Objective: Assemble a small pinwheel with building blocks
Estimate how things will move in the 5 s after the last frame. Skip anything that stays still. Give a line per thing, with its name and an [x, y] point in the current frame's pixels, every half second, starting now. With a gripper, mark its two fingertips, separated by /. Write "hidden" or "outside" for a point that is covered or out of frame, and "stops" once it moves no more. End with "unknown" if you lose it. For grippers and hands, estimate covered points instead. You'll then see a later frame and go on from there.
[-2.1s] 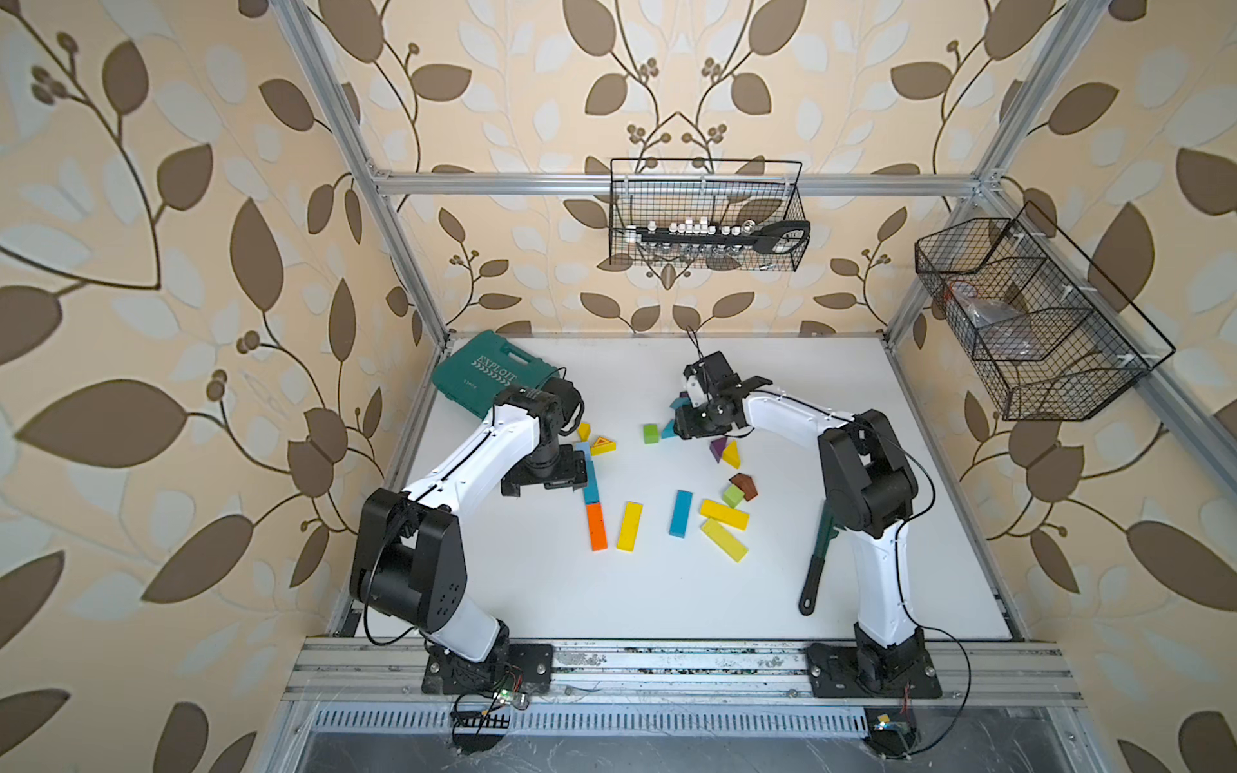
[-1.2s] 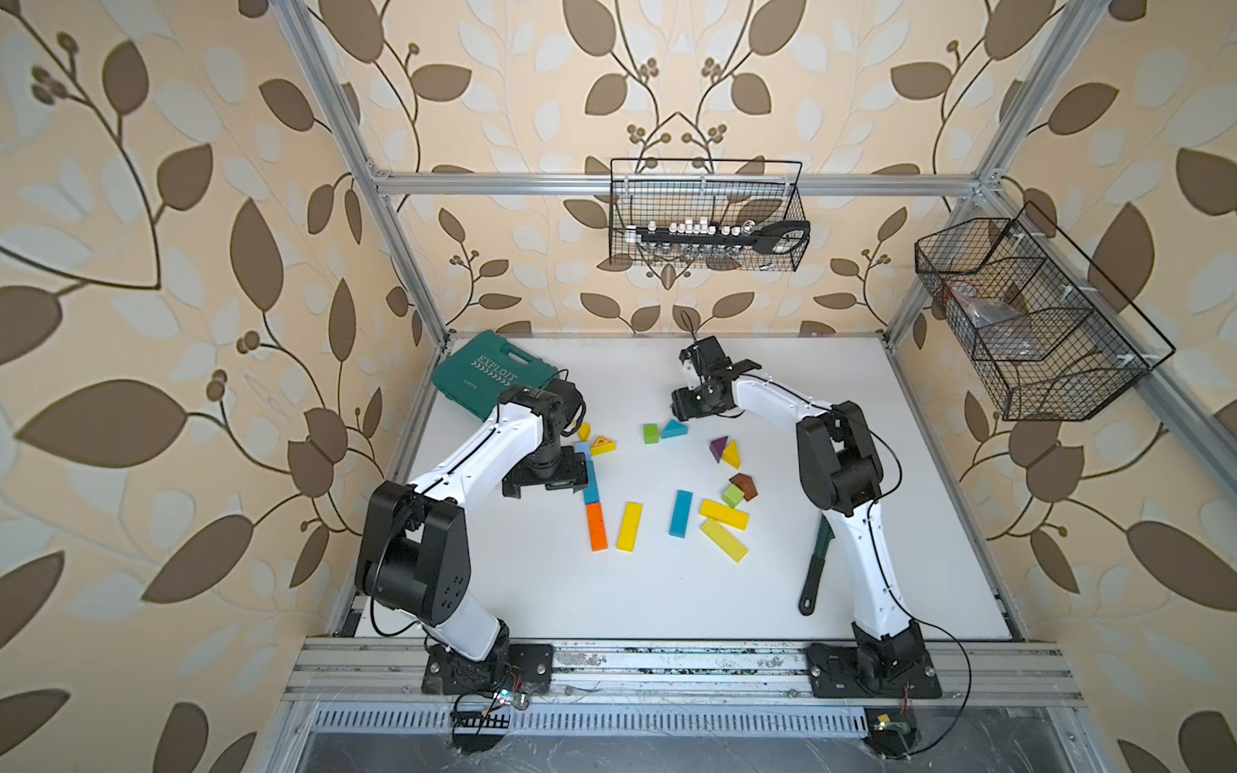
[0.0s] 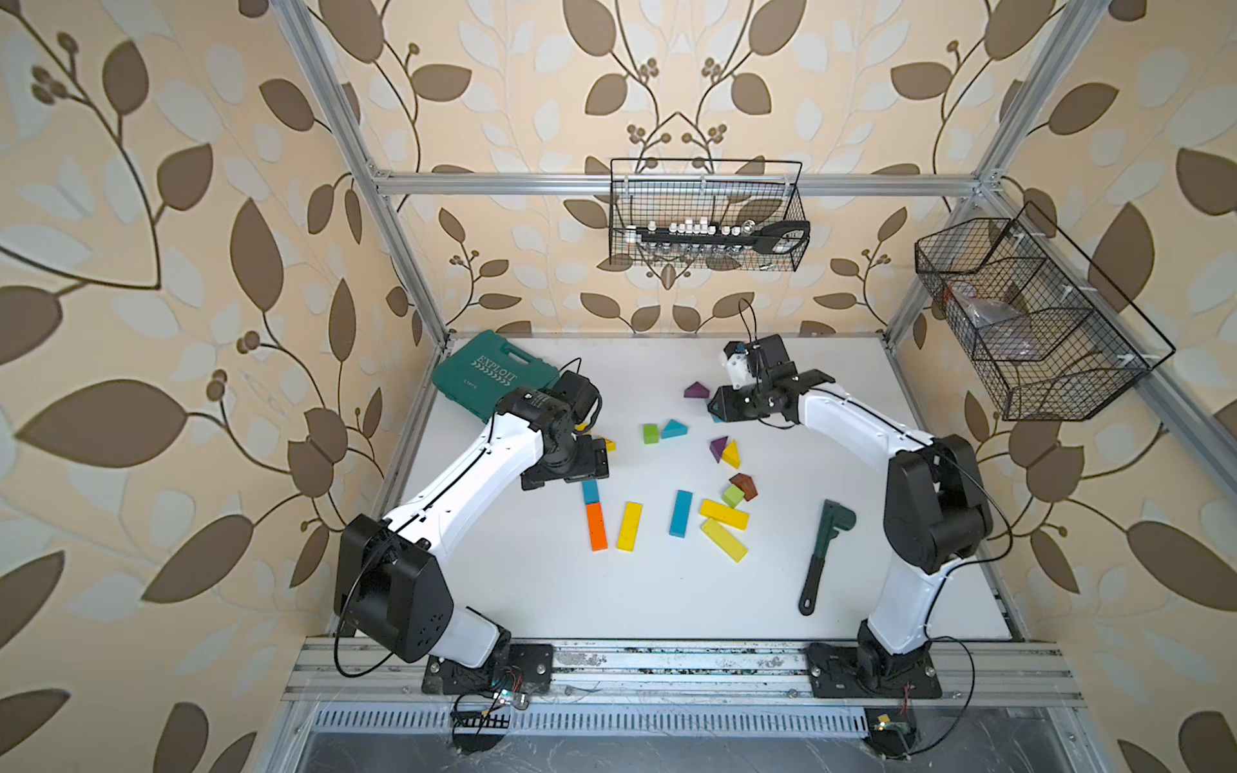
teal triangular block: hidden [675, 454] hidden hidden hidden hidden hidden hidden hidden [636, 464] hidden
robot's left gripper: [546, 481]/[597, 473] [594, 457]/[644, 459] [640, 443]/[677, 470] [667, 439]/[693, 461] [671, 445]/[691, 463] [671, 447]/[689, 464] [654, 454]/[675, 468] [617, 463]/[644, 465] [620, 468]/[645, 466] [617, 470]/[653, 466] [606, 476]/[635, 481]
robot's right gripper: [709, 409]/[720, 408] [668, 450]/[676, 452] [674, 443]/[679, 449] [674, 446]/[678, 453] [675, 447]/[679, 454] [674, 446]/[678, 456] [684, 437]/[689, 448] [724, 431]/[734, 440] [729, 443]/[740, 451] stops

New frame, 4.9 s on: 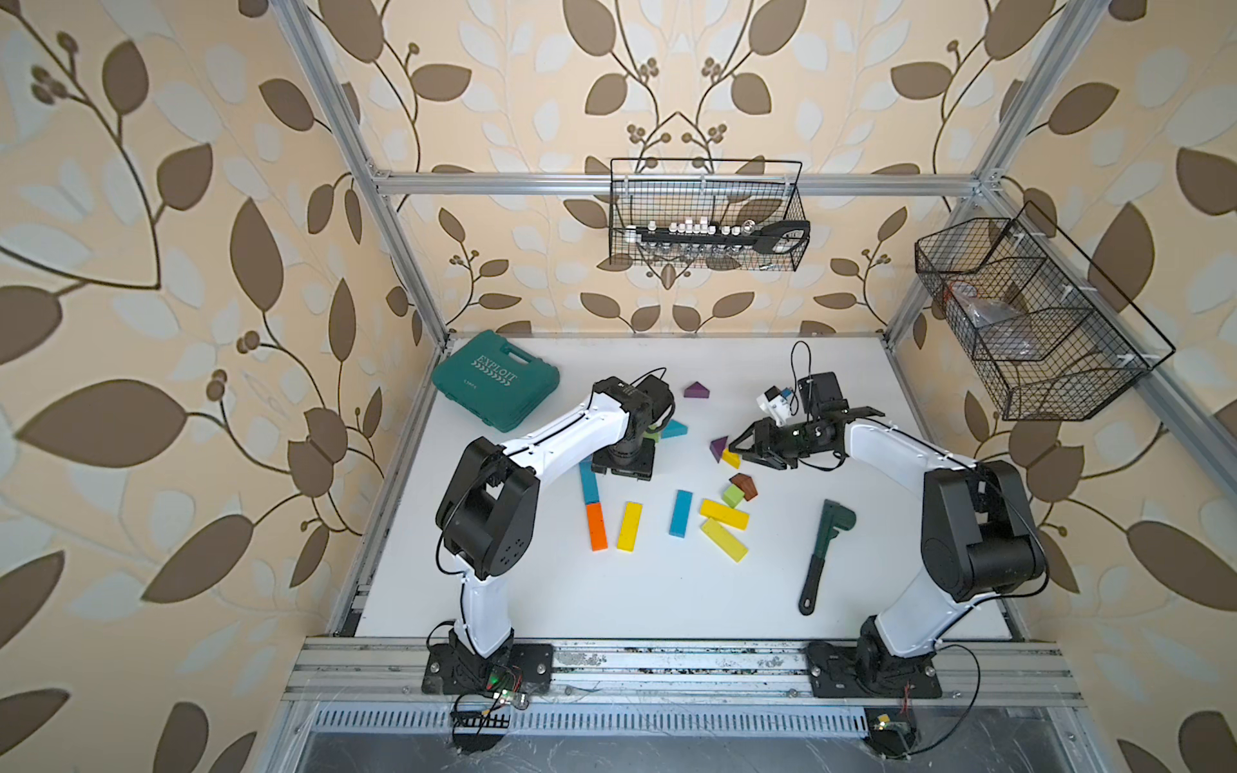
robot's left gripper: [607, 471]/[637, 476] [620, 484]/[640, 486] [619, 480]/[640, 480] [617, 476]/[637, 474] [618, 468]/[636, 467] [625, 459]/[640, 459] [623, 450]/[638, 451] [623, 446]/[638, 447] [627, 444]/[643, 446] [622, 437]/[644, 440] [562, 430]/[610, 424]

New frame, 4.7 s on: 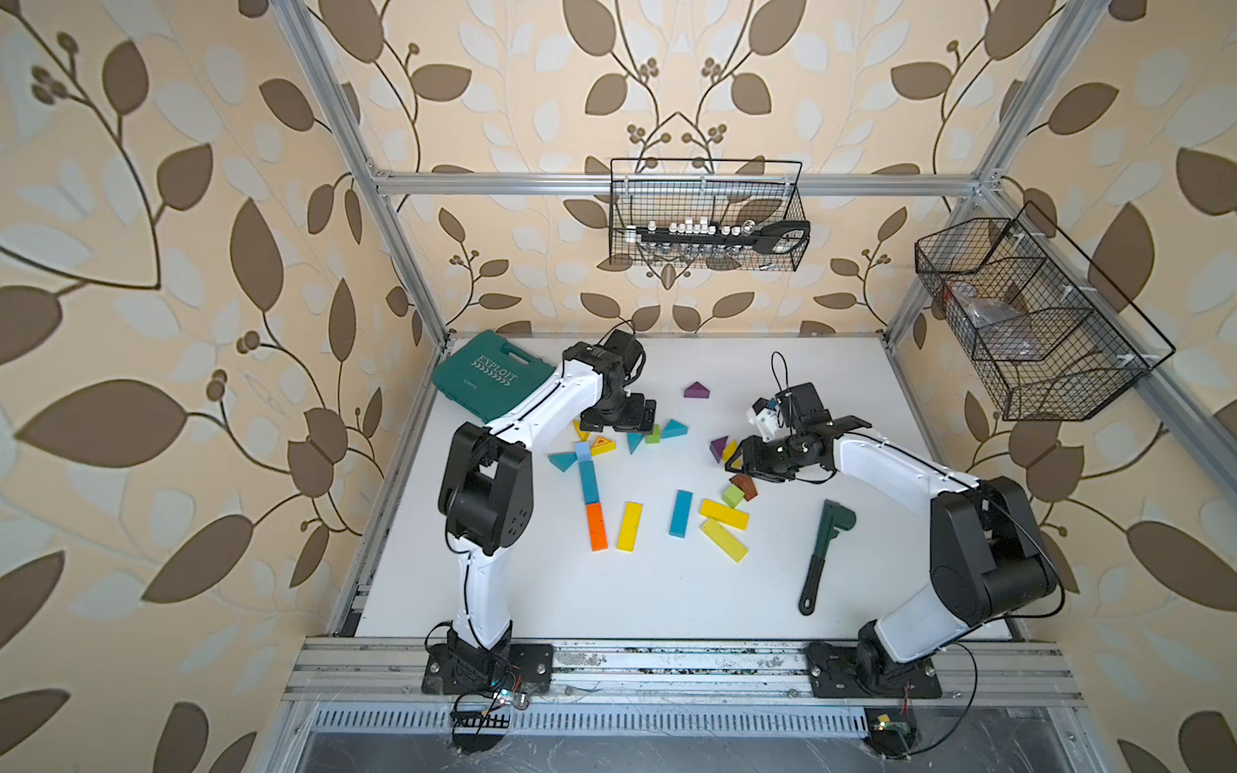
yellow triangular block: [731, 454] [731, 454] [732, 456] [738, 456] hidden hidden hidden hidden hidden hidden [647, 410]
robot's left gripper: [604, 428]/[649, 430] [538, 441]/[588, 432] [530, 448]/[580, 440] [526, 451]/[577, 443] [518, 454]/[570, 447] [520, 458]/[572, 451] [522, 461]/[574, 455] [523, 464]/[574, 458] stops
robot's right gripper: [727, 467]/[743, 471] [727, 459]/[744, 460] [720, 453]/[738, 451] [727, 457]/[738, 456] [708, 423]/[720, 422] [655, 407]/[666, 406] [644, 394]/[656, 395] [641, 404]/[653, 404] [642, 409]/[653, 409] [638, 410]/[655, 410] [640, 392]/[661, 393]

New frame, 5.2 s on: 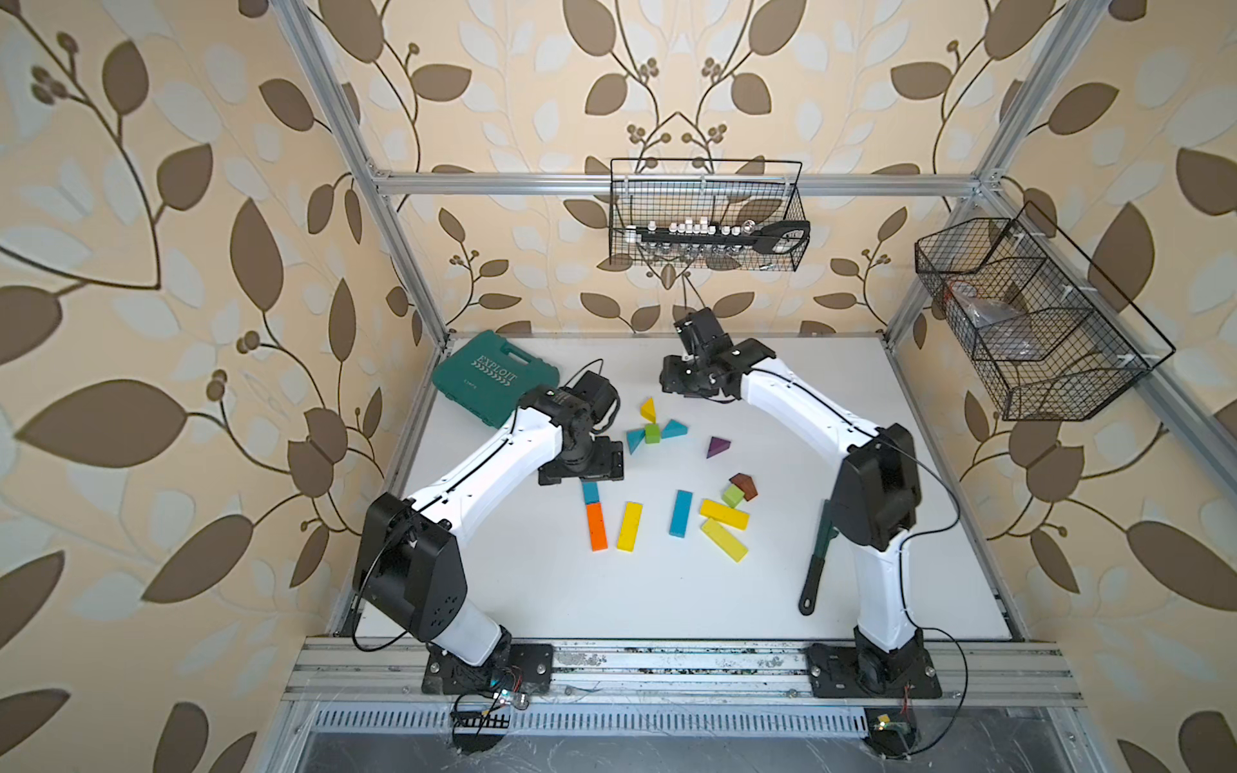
long yellow block: [628, 526] [628, 526] [636, 506] [645, 486] [651, 472] stops
robot's left gripper: [563, 479]/[614, 475] [618, 514]/[647, 516] [627, 517]/[644, 517] [642, 480]/[654, 479] [644, 466]/[656, 465] [648, 460]/[661, 459] [647, 462]/[665, 461] [648, 462]/[664, 461] [651, 462]/[667, 460] [645, 463]/[666, 460] [566, 455]/[616, 442]
robot's right gripper: [662, 379]/[686, 382] [743, 448]/[769, 453] [751, 460]/[777, 465] [755, 463]/[782, 468] [753, 463]/[780, 467] [752, 463]/[778, 468] [754, 464]/[780, 469] [762, 470]/[788, 475] [761, 472]/[788, 478] [738, 488]/[765, 490] [674, 524]/[702, 520]

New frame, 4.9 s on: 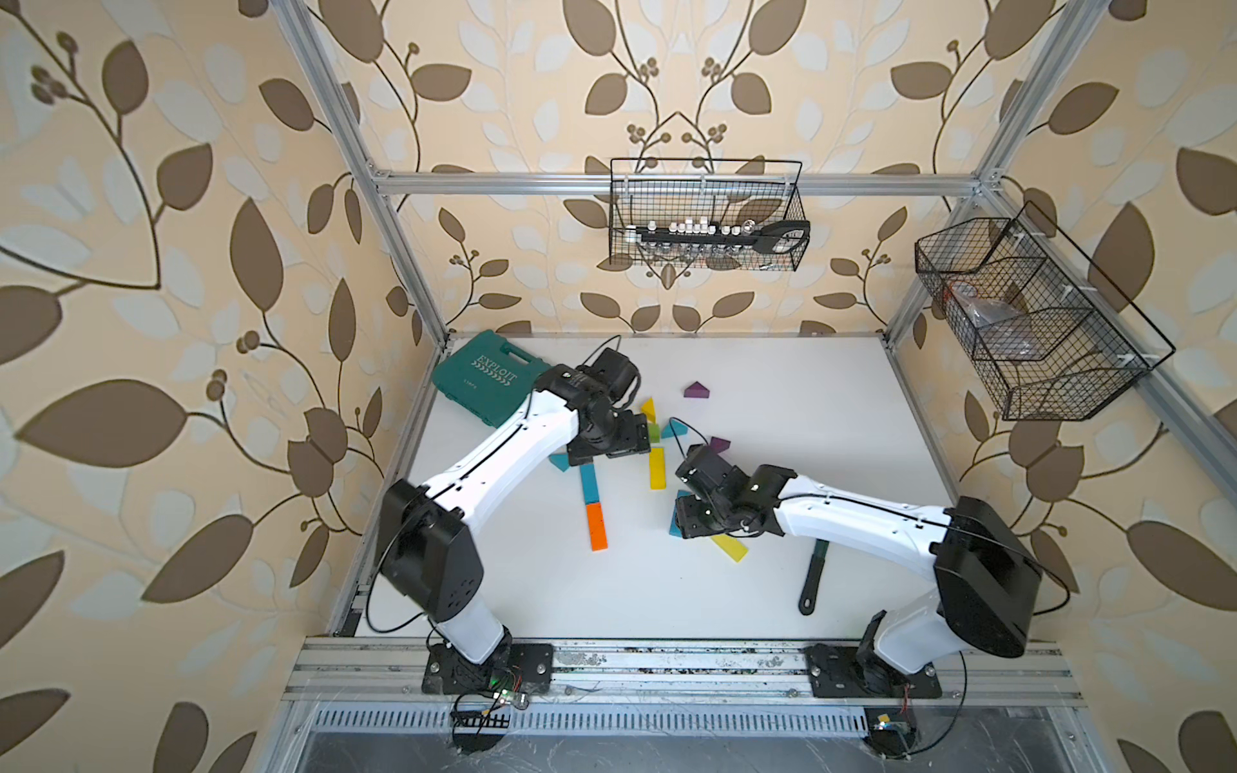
robot's left gripper: [593, 456]/[640, 447] [508, 465]/[562, 453] [498, 483]/[551, 473] [497, 484]/[550, 473] stops
robot's right gripper: [678, 521]/[705, 517] [666, 519]/[694, 516] [677, 521]/[694, 519] [663, 521]/[678, 519] [660, 514]/[674, 513] [658, 512]/[673, 510] [657, 513]/[679, 511] [725, 504]/[752, 505] [728, 505]/[753, 505] [722, 497]/[739, 496] [726, 478]/[743, 477]

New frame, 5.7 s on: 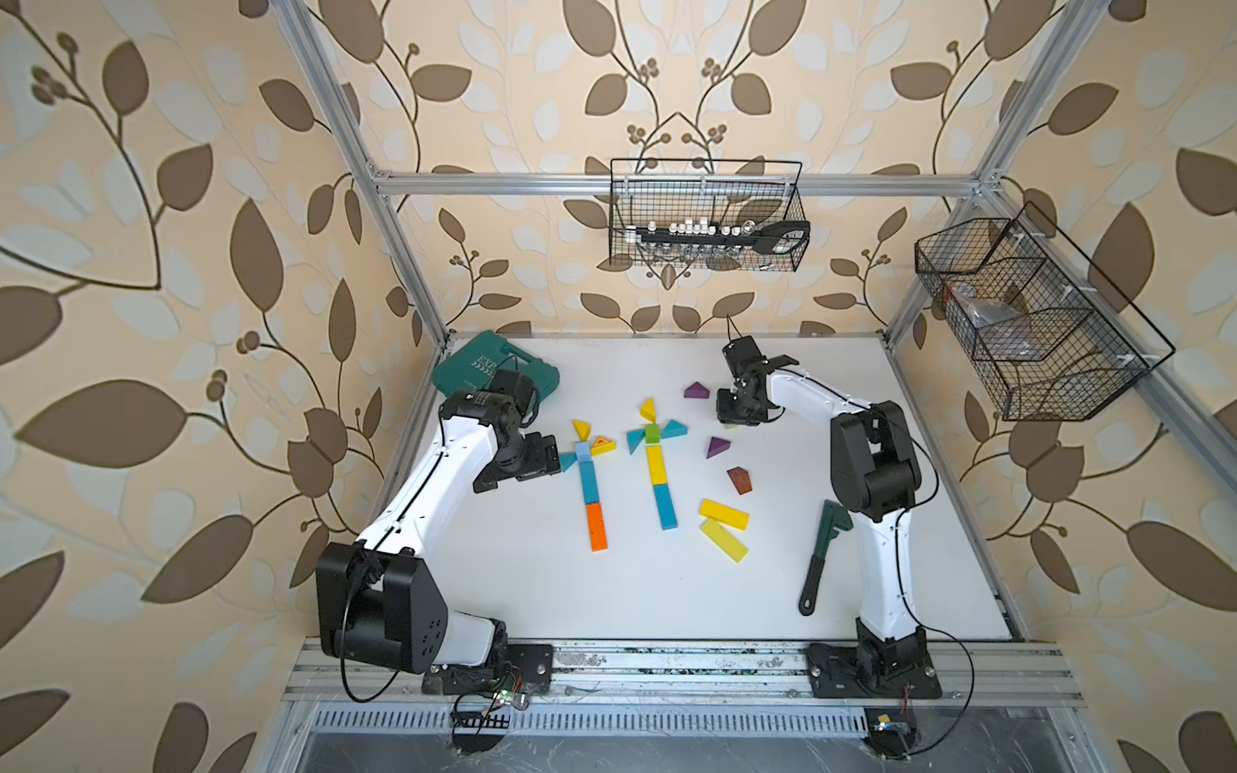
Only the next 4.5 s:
robot's right gripper: [723, 418]/[738, 419] [717, 417]/[740, 419] [720, 433]/[745, 437] [702, 461]/[726, 464] [700, 449]/[718, 451] [701, 441]/[714, 442] [706, 435]/[717, 438] [703, 431]/[724, 437] [721, 445]/[750, 447] [730, 487]/[754, 487]

